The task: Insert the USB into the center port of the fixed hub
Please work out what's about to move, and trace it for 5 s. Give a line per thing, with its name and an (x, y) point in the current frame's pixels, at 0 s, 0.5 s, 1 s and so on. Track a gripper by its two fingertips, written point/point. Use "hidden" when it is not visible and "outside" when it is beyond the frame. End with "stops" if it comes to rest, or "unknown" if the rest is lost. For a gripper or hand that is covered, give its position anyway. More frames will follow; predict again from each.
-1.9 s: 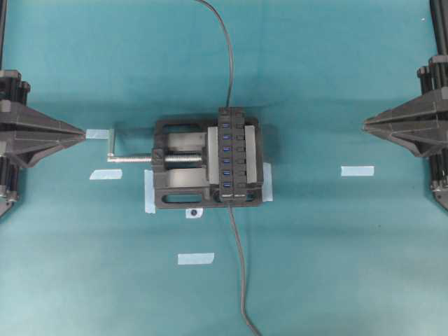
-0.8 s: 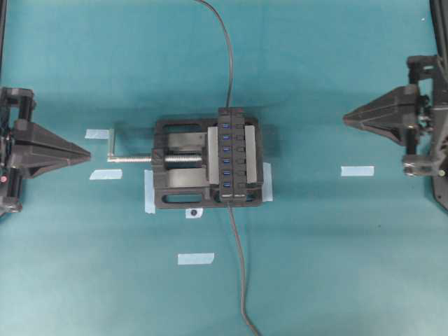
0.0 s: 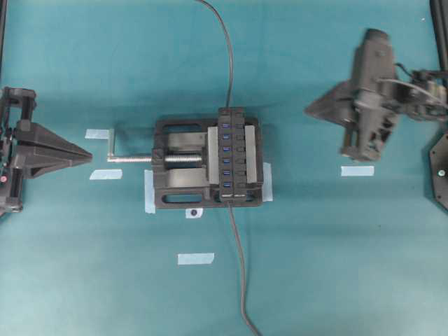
robot's right gripper: (305, 110)/(305, 110) (275, 106)/(275, 106) (254, 108)/(254, 108) (243, 110)/(243, 110) (238, 117)/(241, 100) (225, 125)/(232, 88) (221, 126)/(229, 89) (222, 117)/(226, 97) (221, 116)/(223, 106) (222, 113)/(222, 109) (220, 107)/(221, 103)

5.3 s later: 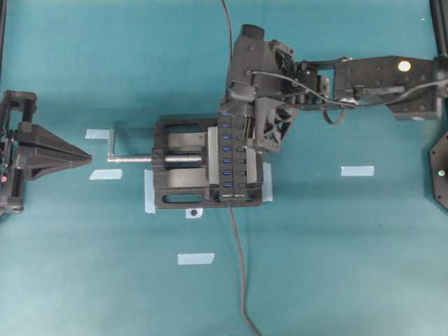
black USB plug with cable: (224, 107) (223, 113) (223, 127) (223, 136) (224, 140) (224, 144) stops
robot's right gripper: (221, 106)/(222, 102) (220, 114)/(220, 110) (218, 126)/(219, 122) (219, 136)/(220, 132) (218, 140)/(219, 136) (221, 143)/(221, 139) (221, 147)/(222, 143) (224, 146)/(225, 142) (225, 143)/(226, 139) (225, 143)/(225, 139) (219, 144)/(219, 140)

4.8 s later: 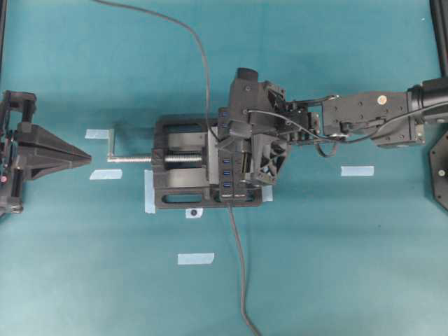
robot's right gripper: (218, 143)/(219, 140) (228, 146)/(228, 142) (228, 146)/(228, 142) (227, 146)/(227, 142) (230, 147)/(230, 143) (231, 147)/(232, 143) (231, 147)/(231, 143) (226, 151)/(230, 134) (224, 154)/(229, 124) (224, 161)/(228, 131) (235, 159)/(239, 128)

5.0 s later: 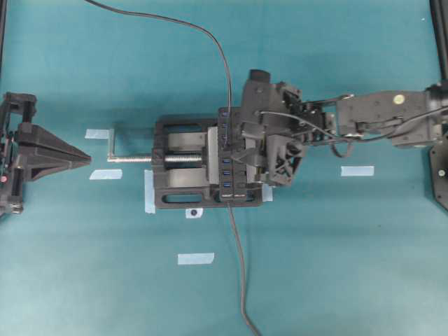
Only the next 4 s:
robot's right gripper: (234, 159)/(238, 128) (244, 157)/(249, 125) (247, 157)/(252, 124) (253, 158)/(257, 125) stops

